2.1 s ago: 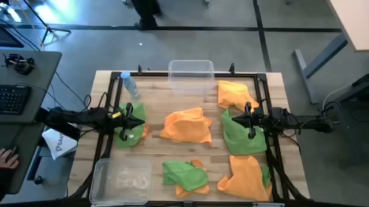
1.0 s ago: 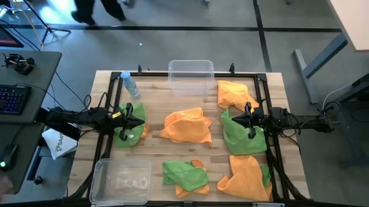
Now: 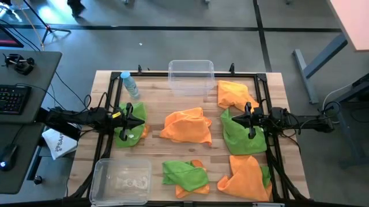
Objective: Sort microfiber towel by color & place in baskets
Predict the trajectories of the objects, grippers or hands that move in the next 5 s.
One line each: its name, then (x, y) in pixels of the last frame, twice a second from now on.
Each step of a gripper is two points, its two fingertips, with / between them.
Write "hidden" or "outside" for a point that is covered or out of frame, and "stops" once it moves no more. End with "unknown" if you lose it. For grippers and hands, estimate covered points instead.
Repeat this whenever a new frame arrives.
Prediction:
robot's right gripper: (232, 119)/(232, 119) (232, 119)/(232, 119) (232, 119)/(232, 119) (232, 119)/(232, 119) (232, 119)/(232, 119) (232, 118)/(232, 118) (233, 108)/(233, 108) (230, 109)/(230, 109) (231, 109)/(231, 109) (222, 120)/(222, 120) (215, 131)/(217, 129)

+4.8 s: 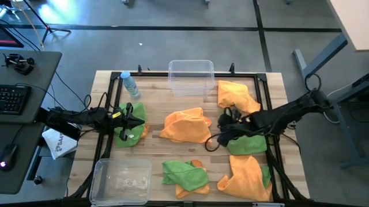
orange microfiber towel: (186, 126) (186, 126) (186, 126) (186, 126) (186, 126) (187, 113) (189, 97) (191, 84) (193, 71) (193, 73) (192, 78)
robot's right gripper: (217, 127)/(218, 126) (210, 138)/(214, 134) (207, 139)/(211, 135) (206, 140)/(209, 136) (205, 133)/(205, 133) (204, 104)/(204, 104) (201, 64)/(201, 64) (194, 35)/(194, 35) (190, 46)/(190, 46) (190, 69)/(190, 69) (189, 73)/(193, 71)

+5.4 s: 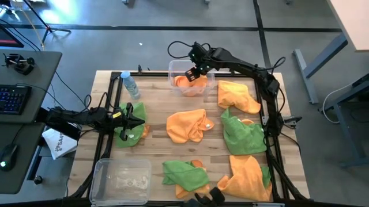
robot's left gripper: (145, 122)/(145, 122) (145, 122)/(145, 122) (145, 122)/(145, 122) (144, 118)/(144, 118) (147, 113)/(147, 113) (143, 119)/(143, 119) (142, 129)/(142, 129) (138, 134)/(143, 135) (135, 136)/(141, 138) (133, 137)/(133, 137) (136, 125)/(136, 125)
robot's right gripper: (194, 75)/(197, 73) (200, 86)/(200, 86) (201, 111)/(201, 111) (211, 121)/(211, 121) (224, 121)/(224, 121) (233, 118)/(233, 118) (234, 116)/(234, 116) (235, 116)/(235, 116) (235, 116)/(235, 116) (235, 115)/(235, 115) (235, 112)/(235, 112)

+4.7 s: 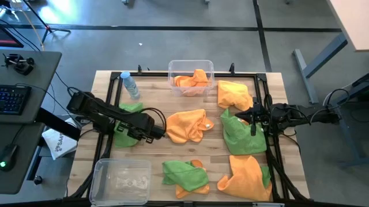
green microfiber towel: (129, 125) (132, 125) (136, 126) (139, 128) (135, 138) (132, 147) (120, 163) (105, 181) (119, 184) (113, 174) (128, 166)
robot's left gripper: (134, 135)/(134, 135) (135, 116)/(136, 116) (135, 105)/(135, 105) (131, 99)/(131, 99) (124, 105)/(124, 105) (114, 127)/(114, 127) (81, 155)/(81, 155) (79, 183)/(79, 183) (86, 195)/(86, 195) (85, 175)/(85, 175) (110, 158)/(110, 158)
robot's right gripper: (235, 115)/(235, 115) (236, 110)/(236, 110) (225, 114)/(225, 114) (217, 117)/(217, 117) (216, 119)/(216, 119) (217, 121)/(217, 121) (217, 123)/(217, 123) (217, 124)/(217, 124) stops

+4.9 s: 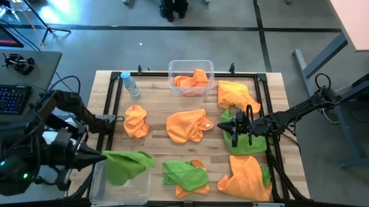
green microfiber towel: (127, 166) (134, 168) (131, 173) stops
robot's left gripper: (108, 156)/(108, 156) (113, 173)/(113, 173) (105, 179)/(105, 179) (101, 186)/(101, 186) (119, 185)/(119, 185) (118, 181)/(124, 184) (124, 173)/(130, 175) (146, 148)/(151, 151) (152, 149)/(156, 153) (153, 154)/(157, 158) (154, 150)/(159, 154)
robot's right gripper: (217, 126)/(217, 126) (217, 129)/(217, 129) (218, 130)/(218, 130) (219, 131)/(219, 131) (219, 131)/(219, 131) (219, 132)/(219, 132) (220, 132)/(220, 132) (220, 130)/(220, 130) (220, 128)/(220, 128) (221, 130)/(221, 130) (221, 132)/(221, 132)

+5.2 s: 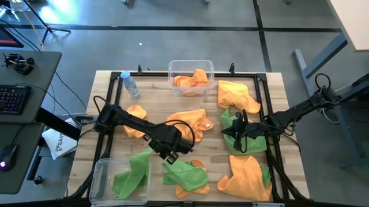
green microfiber towel: (131, 176) (131, 176) (131, 177) (131, 178) (130, 182) stops
robot's left gripper: (155, 150)/(159, 154) (148, 152)/(151, 156) (148, 153)/(149, 153) (138, 150)/(138, 150) (122, 184)/(122, 184) (125, 182)/(125, 182) (127, 181)/(127, 181) (126, 180)/(127, 180) (119, 182)/(124, 184) (119, 171)/(123, 173) (134, 134)/(138, 135)
robot's right gripper: (221, 132)/(221, 132) (221, 132)/(221, 132) (221, 132)/(221, 132) (221, 132)/(221, 132) (221, 131)/(221, 131) (221, 130)/(221, 130) (221, 130)/(221, 130) (221, 130)/(221, 130) (221, 128)/(221, 128) (221, 126)/(221, 126) (222, 125)/(222, 125)

